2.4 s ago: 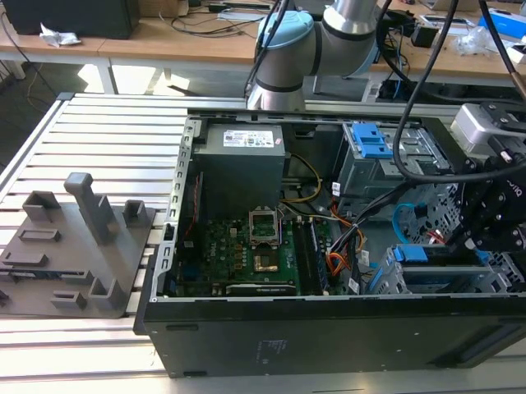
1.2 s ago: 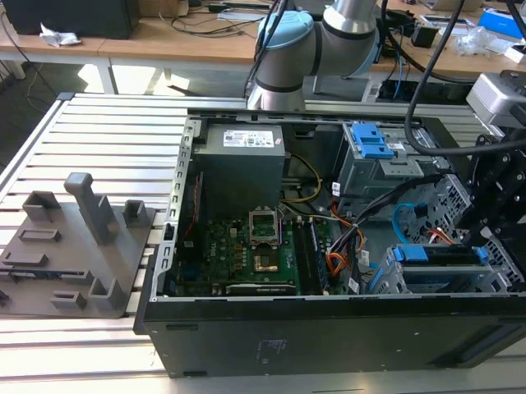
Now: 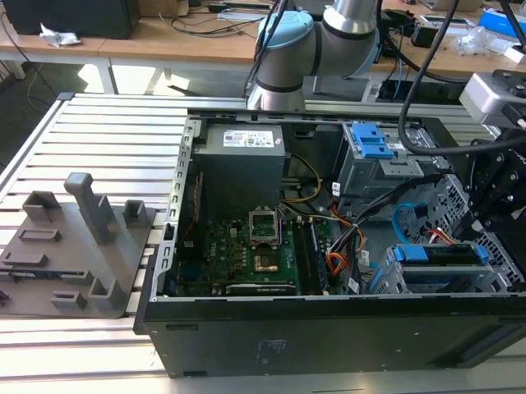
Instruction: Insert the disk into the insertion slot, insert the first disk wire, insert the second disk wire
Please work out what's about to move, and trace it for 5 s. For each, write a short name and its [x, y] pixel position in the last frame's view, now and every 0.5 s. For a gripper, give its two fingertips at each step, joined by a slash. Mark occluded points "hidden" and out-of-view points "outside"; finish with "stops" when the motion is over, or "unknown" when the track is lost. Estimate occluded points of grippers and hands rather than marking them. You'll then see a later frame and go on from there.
gripper: [467, 228]/[467, 229] [472, 222]/[472, 222] [472, 222]/[472, 222] [472, 222]/[472, 222] [469, 216]/[475, 228] [467, 212]/[477, 230] [462, 204]/[472, 222] [453, 200]/[463, 217] [442, 193]/[451, 209] [438, 194]/[447, 211] [433, 196]/[443, 212]

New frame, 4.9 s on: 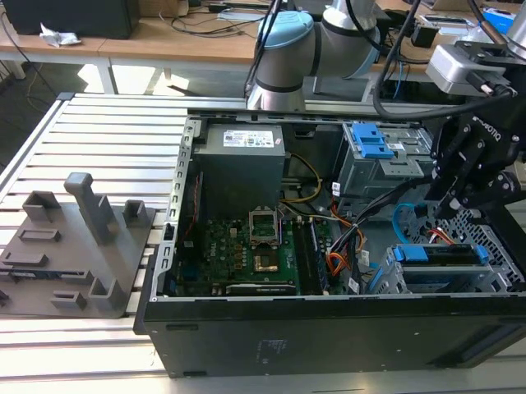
blue SATA data cable: [405, 220] [405, 220] [405, 220] [405, 220] [406, 220] [406, 220] [406, 221] [407, 221] [410, 228] stops
gripper: [434, 195]/[445, 212] [427, 196]/[437, 212] [419, 199]/[429, 215] [419, 202]/[430, 218] [421, 205]/[428, 216] [423, 208]/[426, 212] [423, 209]/[426, 213] [427, 216]/[430, 220] [434, 229]/[437, 234] stops

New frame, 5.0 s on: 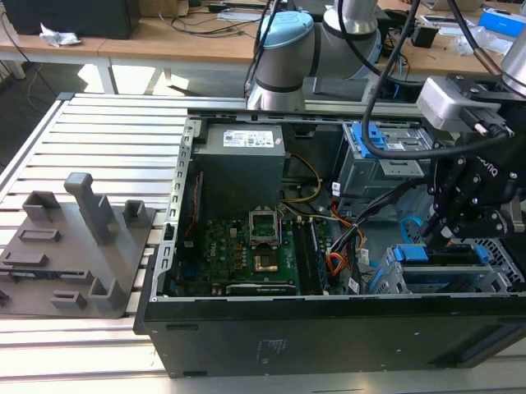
gripper: [436, 233]/[438, 237] [435, 233]/[437, 237] [434, 233]/[436, 237] [433, 234]/[435, 238] [432, 236]/[434, 240] [436, 236]/[438, 241] [441, 237]/[443, 241] [444, 236]/[446, 241] [447, 236]/[449, 240] stops

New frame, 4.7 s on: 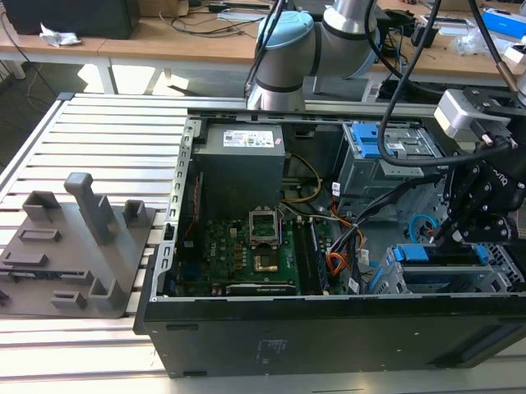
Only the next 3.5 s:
gripper: [448, 236]/[450, 240] [448, 236]/[450, 240] [448, 236]/[450, 241] [448, 238]/[450, 242] [447, 239]/[449, 243] [446, 237]/[451, 246] [455, 225]/[459, 233] [465, 216]/[466, 217]

